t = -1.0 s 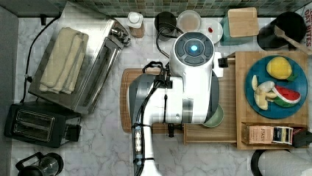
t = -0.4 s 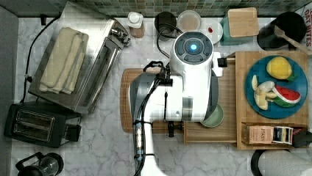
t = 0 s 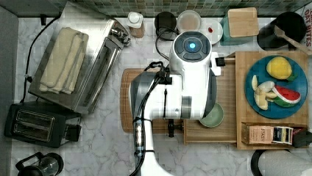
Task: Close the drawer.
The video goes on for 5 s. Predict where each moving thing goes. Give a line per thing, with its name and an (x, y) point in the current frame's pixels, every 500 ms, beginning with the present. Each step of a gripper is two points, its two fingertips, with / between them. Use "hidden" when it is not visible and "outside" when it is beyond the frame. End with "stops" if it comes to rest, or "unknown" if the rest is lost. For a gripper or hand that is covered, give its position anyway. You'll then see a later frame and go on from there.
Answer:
wooden drawer with black handle: (208, 101) (208, 101) (208, 101) (208, 101) (208, 101) (208, 101) (209, 101) (213, 101) (215, 101) (229, 101) (252, 101)
small green bowl: (211, 114) (211, 114) (211, 114) (211, 114) (211, 114) (211, 114) (212, 114) (214, 114) (217, 114) (230, 114) (246, 114)
gripper: (184, 84)/(180, 82) (171, 85)/(166, 83) (155, 89)/(151, 88) (145, 89)/(141, 90) (146, 101)/(142, 102) (153, 100)/(149, 100) (163, 95)/(159, 96) (170, 94)/(167, 94) (173, 94)/(170, 95) (187, 95)/(183, 96) (213, 95)/(210, 96)

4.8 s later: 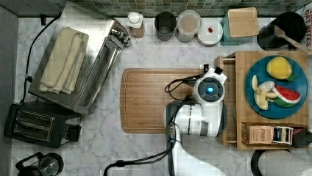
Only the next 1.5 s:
wooden drawer with black handle: (245, 101) (260, 101) stops
gripper: (203, 96)/(199, 96) (219, 94)/(216, 95) stops

